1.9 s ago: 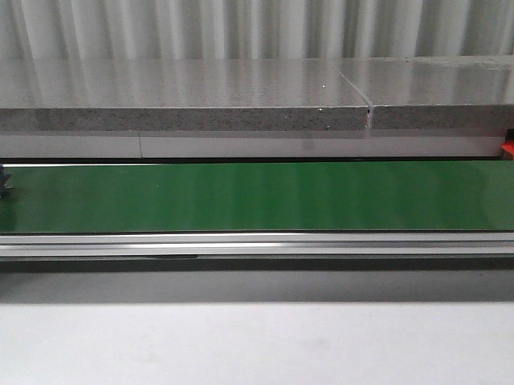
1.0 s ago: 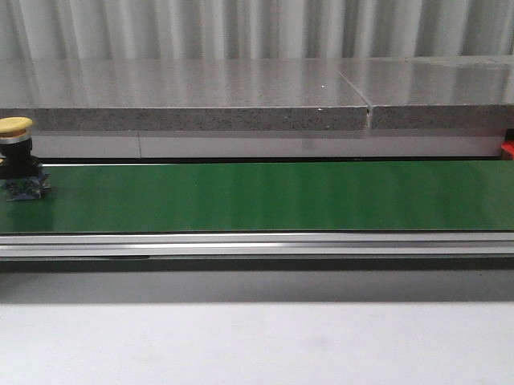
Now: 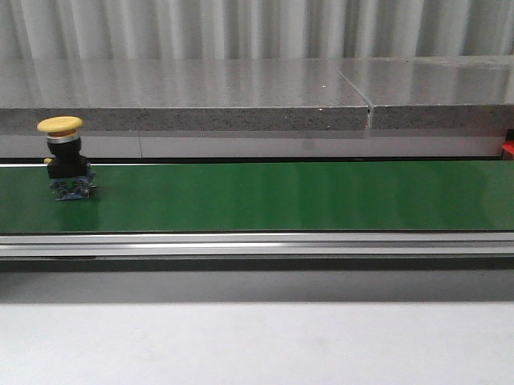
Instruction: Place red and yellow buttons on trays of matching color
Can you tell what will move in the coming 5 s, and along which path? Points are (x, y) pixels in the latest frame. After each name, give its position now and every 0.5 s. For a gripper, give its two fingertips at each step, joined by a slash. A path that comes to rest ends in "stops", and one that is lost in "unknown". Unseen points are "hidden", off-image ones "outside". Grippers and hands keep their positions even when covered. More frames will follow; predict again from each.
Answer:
yellow push button: (67, 158) (88, 158) (110, 158) (134, 158) (159, 157) (183, 157) (208, 157) (230, 157) (251, 156) (272, 156) (298, 146)
red push button: hidden hidden hidden hidden hidden hidden hidden (0, 171) (7, 169) (22, 167) (43, 167)
black robot gripper: outside outside outside outside outside outside outside outside (363, 34)/(434, 43) (324, 68)/(393, 77) (308, 94)/(366, 103)

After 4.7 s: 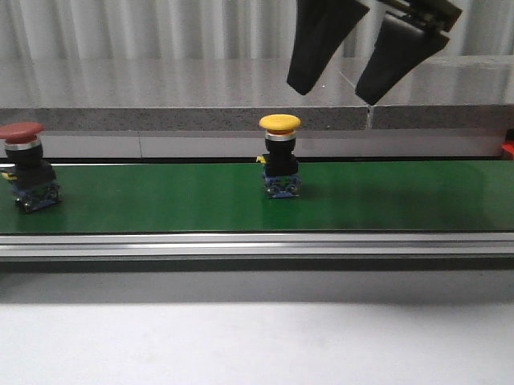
yellow push button: (280, 156) (310, 139) (339, 123) (363, 110) hidden hidden hidden hidden hidden hidden hidden
red push button: (29, 167) (52, 167) (74, 166) (98, 166) (124, 166) (150, 165) (175, 165) (198, 164) (221, 164) (247, 164) (272, 164)
black robot gripper: (299, 91)/(366, 100) (314, 96)/(365, 104) (329, 102)/(364, 108) (341, 107)/(363, 111) outside outside outside outside outside outside outside

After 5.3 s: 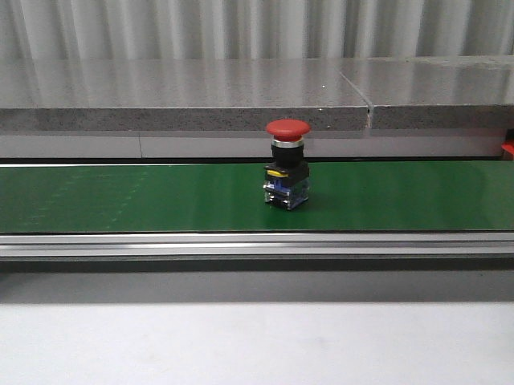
red push button: (288, 164) (312, 164) (337, 164) (357, 164) hidden hidden hidden hidden hidden hidden hidden

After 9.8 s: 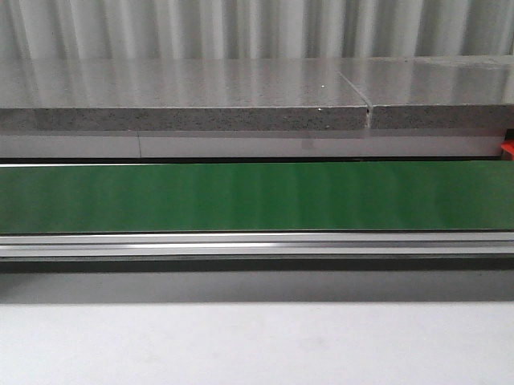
red push button: hidden hidden hidden hidden hidden hidden hidden (0, 165) (4, 160) (28, 159) (52, 159)

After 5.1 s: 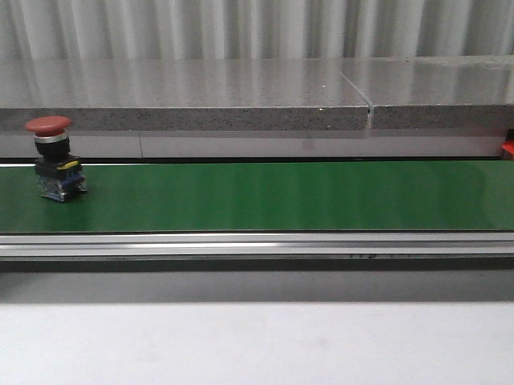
red push button: (57, 159) (83, 158) (109, 158) (128, 158) (151, 158) (179, 158) (200, 157) (224, 157) (248, 157) (269, 157) (295, 157)
yellow push button: hidden hidden hidden hidden hidden hidden hidden hidden hidden (3, 168) (19, 164)

